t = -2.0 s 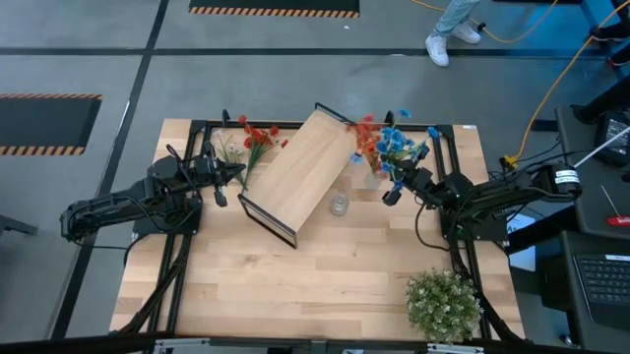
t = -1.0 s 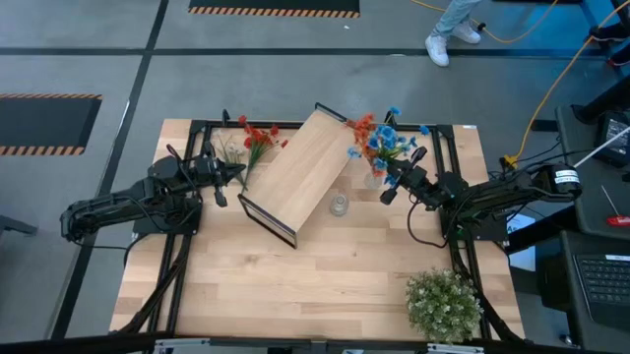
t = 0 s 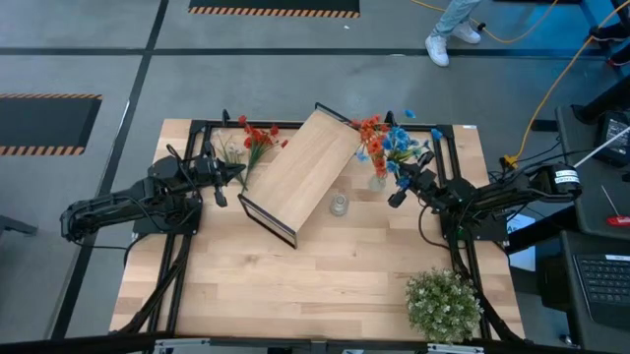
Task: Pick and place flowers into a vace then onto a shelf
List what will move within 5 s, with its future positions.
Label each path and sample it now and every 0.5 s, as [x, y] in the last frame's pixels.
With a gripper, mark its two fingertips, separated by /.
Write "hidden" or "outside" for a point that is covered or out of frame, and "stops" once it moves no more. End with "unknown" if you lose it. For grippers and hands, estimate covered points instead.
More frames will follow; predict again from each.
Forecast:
blue flower bunch: [399, 148] [397, 149] [395, 149] [396, 158] [392, 159] [383, 154] [376, 151] [369, 153] [357, 148] [349, 153] [342, 157]
orange flower bunch: [374, 146] [374, 145] [374, 145] [375, 145] [373, 143] [369, 140] [365, 138] [359, 138] [348, 141] stops
clear glass vase: [377, 182] [377, 182] [377, 183] [378, 182] [378, 182] [377, 181] [377, 181] [374, 181] [371, 180] [367, 180] [363, 179]
robot's right gripper: [387, 160]/[387, 159] [384, 162]/[384, 162] [382, 161]/[383, 160] [379, 165]/[385, 158] [377, 168]/[383, 160] [367, 163]/[374, 154] [370, 166]/[378, 159] [373, 169]/[378, 164] [375, 167]/[376, 167] [375, 168]/[375, 168] [369, 173]/[369, 173]

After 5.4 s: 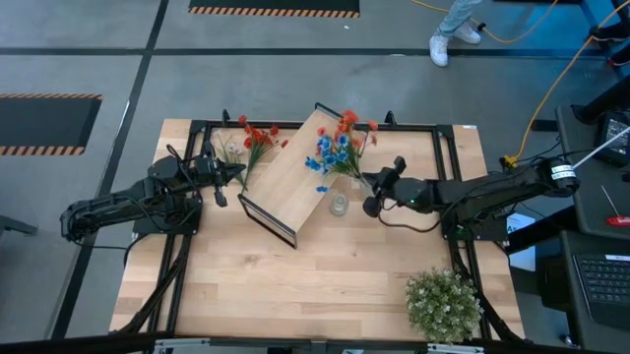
robot's right gripper: [362, 175]/[362, 174] [368, 180]/[370, 178] [368, 189]/[375, 179] [367, 193]/[375, 181] [364, 192]/[372, 180] [359, 192]/[367, 180] [359, 188]/[367, 177] [361, 185]/[364, 180] [356, 181]/[360, 176] [357, 180]/[361, 176] [364, 182]/[368, 178]

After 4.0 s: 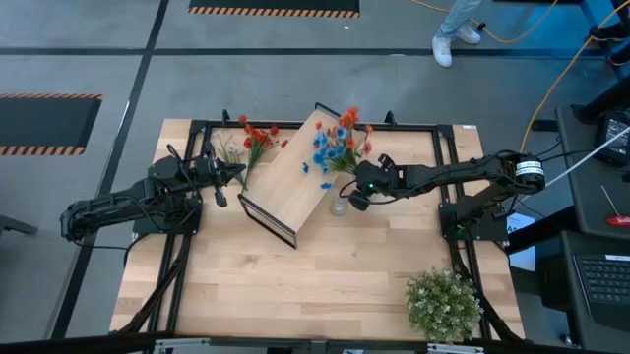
blue flower bunch: [333, 154] [333, 153] [333, 151] [338, 150] [348, 145] [352, 147] [356, 147] [359, 147] [362, 148] [366, 149] [366, 150]
orange flower bunch: [348, 139] [348, 138] [348, 138] [354, 138] [367, 137] [372, 139] [377, 138] [379, 138] stops
clear glass vase: [359, 177] [364, 179] [368, 181] [371, 181] [375, 180] [377, 180] [377, 179] stops
robot's right gripper: [356, 181]/[360, 176] [357, 180]/[361, 176] [364, 182]/[368, 178] [363, 181]/[367, 176] [367, 176]/[371, 171] [368, 176]/[372, 171] [369, 172]/[373, 168] [368, 172]/[372, 168] [365, 175]/[374, 168] stops

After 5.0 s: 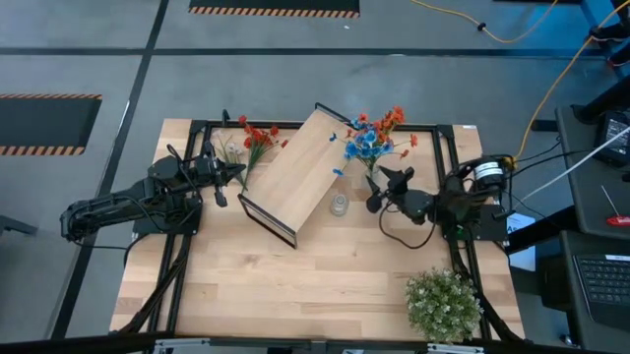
robot's left gripper: [246, 166]/[246, 166] [246, 166]/[246, 166] [246, 166]/[246, 166] [246, 166]/[246, 166] [241, 153]/[241, 154] [235, 143]/[244, 158] [235, 129]/[247, 144] [229, 109]/[246, 118] [224, 108]/[243, 113] [235, 117]/[253, 121] [219, 137]/[237, 135]
robot's right gripper: [366, 177]/[378, 167] [374, 183]/[384, 173] [360, 193]/[364, 187] [364, 183]/[364, 182] [363, 176]/[364, 175] [364, 169]/[365, 168] [364, 168]/[365, 167] [365, 168]/[366, 167] [366, 170]/[367, 169] [369, 166]/[370, 165] [371, 162]/[372, 160]

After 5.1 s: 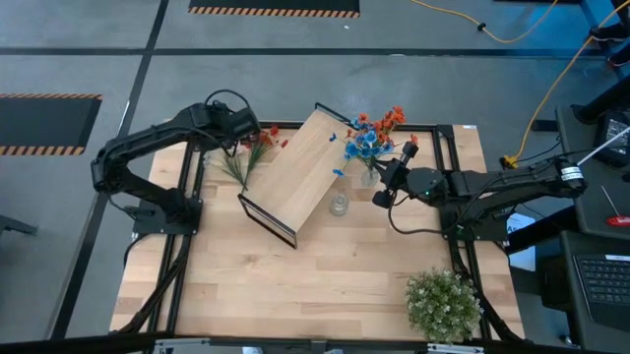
white flower bunch: [229, 161] [229, 161] [229, 161] [229, 161] [229, 161] [229, 161] [229, 162] [229, 162] [228, 162] [225, 155] [222, 139]
robot's left gripper: [221, 139]/[238, 136] [214, 164]/[231, 160] [219, 175]/[234, 170] [227, 177]/[241, 171] [228, 179]/[241, 172] [227, 179]/[240, 172] [226, 183]/[239, 177] [227, 181]/[236, 177] [229, 178]/[233, 176] [231, 169]/[231, 169] [226, 149]/[227, 149]

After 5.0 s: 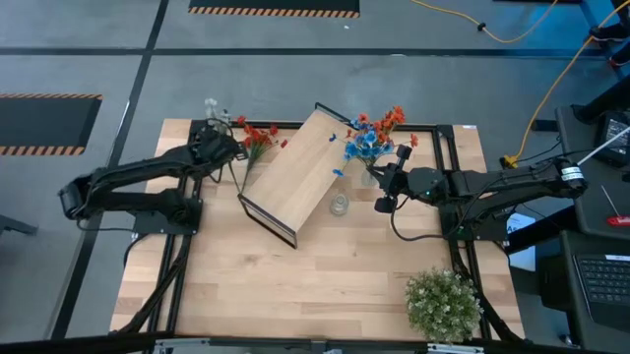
white flower bunch: [222, 139] [238, 126] [251, 123] [258, 137] [269, 158] [284, 182] [290, 192] stops
robot's left gripper: [226, 149]/[227, 149] [238, 123]/[239, 123] [258, 125]/[258, 126] [268, 145]/[268, 146] [286, 170]/[286, 171] [303, 193]/[302, 194] [303, 206]/[303, 207] [304, 201]/[303, 202] [303, 198]/[303, 199] [309, 199]/[309, 200] [308, 195]/[307, 198]
robot's right gripper: [367, 169]/[367, 168] [366, 168]/[367, 167] [360, 176]/[360, 176] [355, 181]/[355, 180] [340, 201]/[340, 201] [320, 217]/[320, 209] [305, 213]/[306, 200] [298, 207]/[301, 192] [297, 206]/[298, 194] [297, 202]/[298, 197] [298, 200]/[298, 199]

